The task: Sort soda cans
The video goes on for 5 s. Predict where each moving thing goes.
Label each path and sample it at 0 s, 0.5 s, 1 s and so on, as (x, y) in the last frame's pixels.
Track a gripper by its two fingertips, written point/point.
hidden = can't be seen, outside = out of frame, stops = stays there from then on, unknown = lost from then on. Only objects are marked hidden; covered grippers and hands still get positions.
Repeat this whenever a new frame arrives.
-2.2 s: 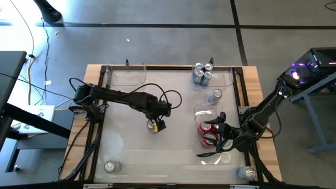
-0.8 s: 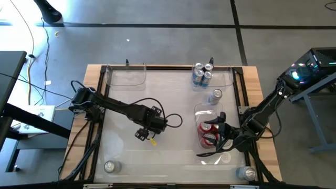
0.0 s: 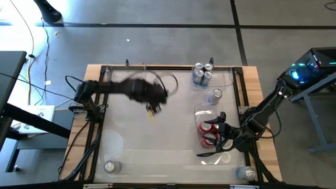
silver soda can: hidden (135, 64) (137, 67) (140, 72) stops
robot's left gripper: (149, 93)/(154, 102) (127, 59)/(136, 64) (132, 65)/(140, 68) (134, 68)/(143, 71) (135, 66)/(145, 70) (134, 62)/(144, 69) (149, 95)/(151, 108) (152, 136)/(145, 149) (130, 165)/(122, 180) (113, 173)/(104, 188) (114, 158)/(107, 173)

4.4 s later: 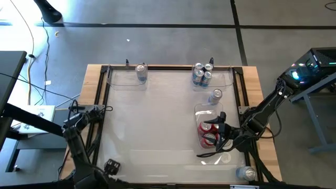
robot's left gripper: (113, 175)/outside (116, 159)/(110, 173) (111, 155)/(103, 168) (113, 158)/(106, 171) (115, 158)/(110, 170) (128, 145)/(129, 156) (146, 113)/(149, 123) (141, 77)/(146, 86) (131, 63)/(136, 72) (131, 67)/(134, 75) (131, 68)/(133, 77)

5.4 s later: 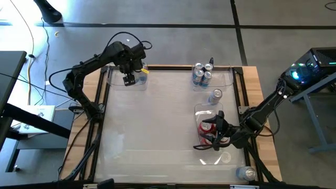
silver soda can: (135, 77) (139, 77) (144, 79) stops
robot's left gripper: (127, 70)/(129, 78) (131, 72)/(133, 80) (139, 73)/(140, 81) (142, 75)/(143, 83) (141, 73)/(143, 82) (139, 68)/(142, 78) (140, 67)/(144, 77) (144, 67)/(149, 75) (146, 62)/(151, 71) (166, 83)/(170, 94) (173, 104)/(178, 116)
robot's right gripper: (199, 134)/(202, 122) (199, 134)/(202, 122) (199, 134)/(202, 122) (199, 134)/(202, 122) (199, 134)/(202, 122) (199, 134)/(202, 121) (199, 134)/(202, 121) (199, 134)/(202, 121) (200, 135)/(202, 122) (204, 136)/(207, 123) (220, 103)/(229, 95)

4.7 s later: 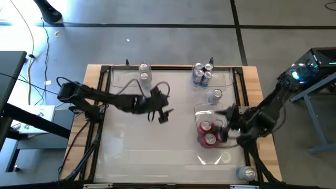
silver soda can: (215, 97) (215, 97) (215, 97) (215, 97) (216, 96) (212, 95) (208, 94) (203, 93) hidden hidden hidden
robot's left gripper: (169, 96)/(173, 107) (174, 106)/(179, 118) (173, 107)/(178, 119) (173, 107)/(178, 119) (173, 107)/(177, 119) (173, 108)/(177, 120) (172, 110)/(176, 122) (161, 115)/(166, 127) (147, 116)/(152, 128) (139, 118)/(146, 128) (139, 118)/(146, 128)
robot's right gripper: (209, 123)/(214, 112) (217, 99)/(226, 92) (212, 97)/(220, 91) (212, 97)/(221, 90) (211, 96)/(219, 89) (211, 97)/(220, 90) (211, 97)/(218, 92) (199, 95)/(205, 89) (174, 109)/(177, 101) (170, 120)/(170, 111) (168, 122)/(168, 110)

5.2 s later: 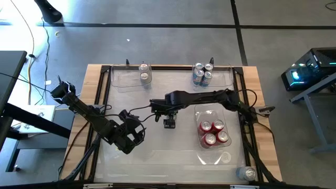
silver soda can: hidden hidden (171, 118) (171, 118) (171, 118) (171, 118) (173, 120) (173, 120) (177, 122) (179, 127) (180, 133)
robot's left gripper: (139, 118)/(146, 128) (140, 117)/(147, 127) (138, 120)/(145, 131) (165, 113)/(166, 126) (167, 98)/(167, 109) (164, 106)/(163, 116) (167, 123)/(165, 134) (165, 116)/(166, 128) (175, 115)/(173, 127) (175, 126)/(173, 137) (174, 124)/(175, 136)
robot's right gripper: (167, 121)/(168, 108) (169, 114)/(169, 101) (196, 120)/(196, 106) (202, 138)/(200, 124) (207, 138)/(206, 123) (212, 132)/(212, 118) stops

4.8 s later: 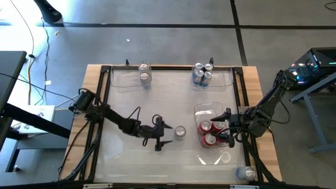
silver soda can: (180, 133) (180, 133) (181, 133) (181, 133) (181, 133) (182, 132) (182, 132) (172, 117) (145, 85) (129, 70) (132, 72)
robot's left gripper: (173, 129)/(173, 141) (180, 124)/(179, 136) (182, 124)/(182, 137) (181, 125)/(182, 137) (181, 125)/(182, 137) (183, 125)/(185, 137) (183, 126)/(186, 137) (180, 117)/(183, 128) (140, 73)/(148, 81) (124, 63)/(133, 67) (128, 66)/(136, 69)

